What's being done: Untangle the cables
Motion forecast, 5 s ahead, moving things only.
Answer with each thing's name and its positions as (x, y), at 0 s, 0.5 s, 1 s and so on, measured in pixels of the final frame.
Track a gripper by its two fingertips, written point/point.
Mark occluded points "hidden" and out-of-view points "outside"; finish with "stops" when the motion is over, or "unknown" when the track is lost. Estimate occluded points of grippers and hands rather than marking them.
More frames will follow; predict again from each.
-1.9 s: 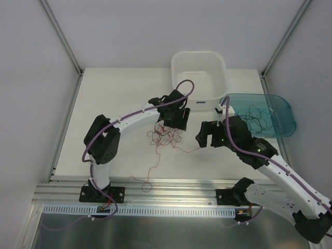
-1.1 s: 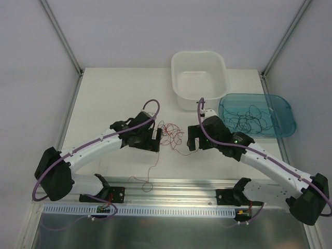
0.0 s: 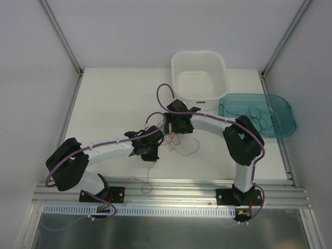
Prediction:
thin red cable: (149, 167) (143, 157) (114, 123) (123, 113) (149, 95) (183, 66) (193, 78) (195, 85) stops
thin red cable: (178, 143) (179, 142) (186, 146) (189, 148) (189, 148) (189, 148) (189, 148) (189, 148) (189, 148) (188, 147) (175, 141)
thin red cable: (169, 133) (170, 131) (188, 131) (194, 133) stops
thin red cable: (171, 135) (171, 134) (191, 135) (197, 137) (198, 138) (198, 138) (198, 138) (198, 138) (198, 138) (197, 139) (193, 140)
thin black cable: (168, 131) (174, 132) (191, 131) (195, 131) (195, 131) (195, 131) (195, 131) (195, 131) (195, 131) (194, 133) (195, 134)
robot's left gripper: (156, 160)/(156, 160) (151, 149)/(151, 149) (105, 110)/(105, 110) (117, 102)/(118, 102) (147, 69)/(147, 69) (179, 36)/(179, 36) (185, 63)/(194, 60) (169, 87)/(185, 89) (168, 147)/(182, 151) (175, 155)/(178, 156) (156, 138)/(157, 138)
robot's right gripper: (167, 133)/(183, 132) (181, 134)/(181, 134) (206, 143)/(206, 143) (194, 139)/(210, 139) (202, 134)/(221, 133) (214, 139)/(232, 139) (215, 144)/(233, 143) (205, 144)/(223, 144) (201, 136)/(218, 136) (194, 130)/(207, 129) (202, 133)/(202, 133)

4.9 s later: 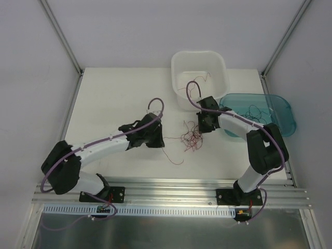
thin red cable: (179, 144) (146, 120) (143, 126) (141, 133) (138, 139) (138, 143) (137, 144) (140, 144) (141, 144) (142, 144) (144, 143)
thin red cable: (192, 135) (199, 126) (187, 129) (176, 133) (164, 137) (163, 137) (163, 137) (162, 139) (161, 140) (162, 139) (164, 139)
thin red cable: (193, 141) (190, 129) (179, 134) (168, 138) (157, 142) (156, 143) (156, 143) (157, 145) (156, 147) (158, 146) (162, 146)
thin black cable: (194, 135) (204, 128) (190, 129) (176, 130) (162, 132) (160, 132) (160, 132) (159, 135) (157, 134) (159, 133) (161, 133)
robot's left gripper: (163, 145)/(164, 145) (101, 109)/(102, 109) (82, 111)/(83, 111) (97, 132)/(101, 130) (120, 132)/(136, 129) (136, 145)/(146, 143) (145, 143)/(147, 142) (149, 143)/(149, 143) (147, 142)/(150, 142) (145, 145)/(151, 144) (147, 150)/(148, 150)
robot's right gripper: (200, 132)/(200, 132) (210, 129)/(210, 129) (219, 124)/(219, 124) (199, 142)/(211, 141) (191, 141)/(207, 140) (179, 140)/(194, 138) (167, 141)/(181, 141) (154, 142)/(167, 143) (157, 142)/(157, 142) (161, 141)/(161, 141) (161, 141)/(161, 141)

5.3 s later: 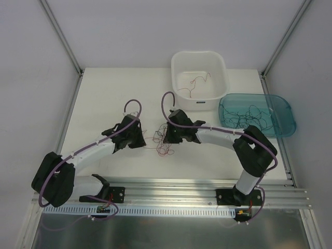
thin red cable: (145, 143) (105, 127) (103, 107) (142, 98) (167, 109) (175, 111) (181, 97) (192, 81) (201, 72) (201, 79) (202, 85)
thin red cable: (164, 139) (194, 134) (201, 125) stops
thin red cable: (164, 147) (184, 134) (200, 150) (200, 152) (200, 151) (200, 151) (200, 151) (200, 151) (197, 151) (188, 151) (180, 150)
thin black cable: (162, 134) (193, 132) (200, 138) (199, 143) (199, 143) (199, 143) (199, 143) (199, 143) (197, 144) (192, 145) (187, 146)
robot's left gripper: (144, 143)/(145, 143) (102, 117)/(102, 117) (98, 102)/(99, 102) (132, 83)/(132, 83) (159, 105)/(160, 105) (166, 115)/(166, 115) (156, 111)/(166, 119) (135, 119)/(152, 129) (131, 132)/(148, 140) (133, 133)/(150, 141) (138, 137)/(154, 144)
robot's right gripper: (165, 141)/(165, 141) (198, 136)/(198, 136) (204, 142)/(208, 142) (196, 140)/(211, 136) (186, 120)/(199, 112) (176, 110)/(185, 104) (185, 97)/(185, 97) (208, 59)/(208, 59) (206, 56)/(218, 56) (205, 98)/(219, 98) (196, 146)/(207, 147)

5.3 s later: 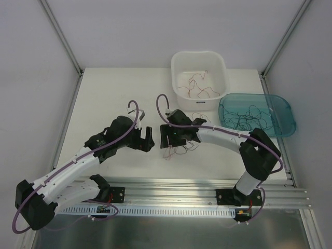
thin red cable: (203, 126) (203, 126) (203, 126) (201, 124) (200, 97) (200, 71) (197, 89) stops
thin red cable: (174, 150) (166, 147) (161, 145) (161, 145) (161, 145) (161, 145) (161, 145) (161, 145) (161, 145) (161, 144) (158, 142)
thin black cable: (183, 147) (175, 149) (170, 150) (170, 150) (170, 150) (170, 150) (170, 150) (170, 150) (170, 150) (171, 150) (174, 147)
robot's left gripper: (138, 138)/(154, 143) (141, 140)/(158, 144) (137, 136)/(154, 139) (124, 130)/(142, 133) (119, 130)/(137, 134) (119, 131)/(137, 135) (121, 132)/(139, 136) (139, 137)/(153, 145) (147, 147)/(155, 152) (152, 151)/(153, 151) (152, 150)/(152, 151)
robot's right gripper: (162, 147)/(173, 145) (187, 124)/(200, 123) (203, 120)/(213, 118) (207, 126)/(207, 126) (211, 89)/(211, 89) (210, 64)/(212, 63) (192, 85)/(207, 81) (178, 150)/(190, 146) (166, 149)/(174, 148) (164, 151)/(171, 150) (171, 151)/(171, 151)

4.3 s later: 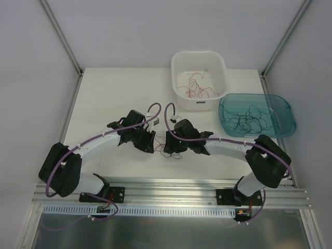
thin red cable: (161, 145) (161, 144) (151, 136) (139, 133) (144, 133) (146, 134) (146, 134) (146, 134) (145, 134) (144, 134) (160, 106)
thin black cable: (171, 150) (170, 149) (184, 140) (209, 121) (213, 123) (235, 118) (242, 120) stops
robot's left gripper: (151, 150)/(154, 151) (153, 151)/(153, 151) (137, 141)/(137, 141) (124, 138)/(124, 138) (126, 134)/(133, 133) (120, 130)/(136, 130) (118, 130)/(135, 129) (113, 128)/(131, 127) (109, 128)/(127, 127) stops
robot's right gripper: (164, 150)/(171, 149) (169, 151)/(170, 151) (186, 142)/(186, 142) (215, 119)/(215, 119) (210, 127)/(210, 127) (240, 114)/(240, 114) (239, 105)/(253, 112) (178, 119)/(194, 115) (145, 131)/(160, 126) (146, 137)/(148, 138) (163, 111)/(163, 111)

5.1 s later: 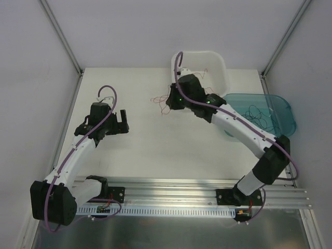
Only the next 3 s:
thin red cable: (163, 102) (203, 62) (206, 88) (206, 91) stops
robot's left gripper: (110, 129)/(128, 127) (111, 129)/(129, 127) (112, 129)/(130, 128) (114, 128)/(131, 127) (99, 126)/(117, 126) (80, 147)/(99, 148) (77, 147)/(97, 147)
robot's right gripper: (167, 102)/(167, 102) (206, 63)/(208, 63) (207, 81)/(225, 84) (241, 98)/(264, 103) (269, 136)/(295, 145) (277, 165)/(302, 173) (267, 163)/(292, 170)

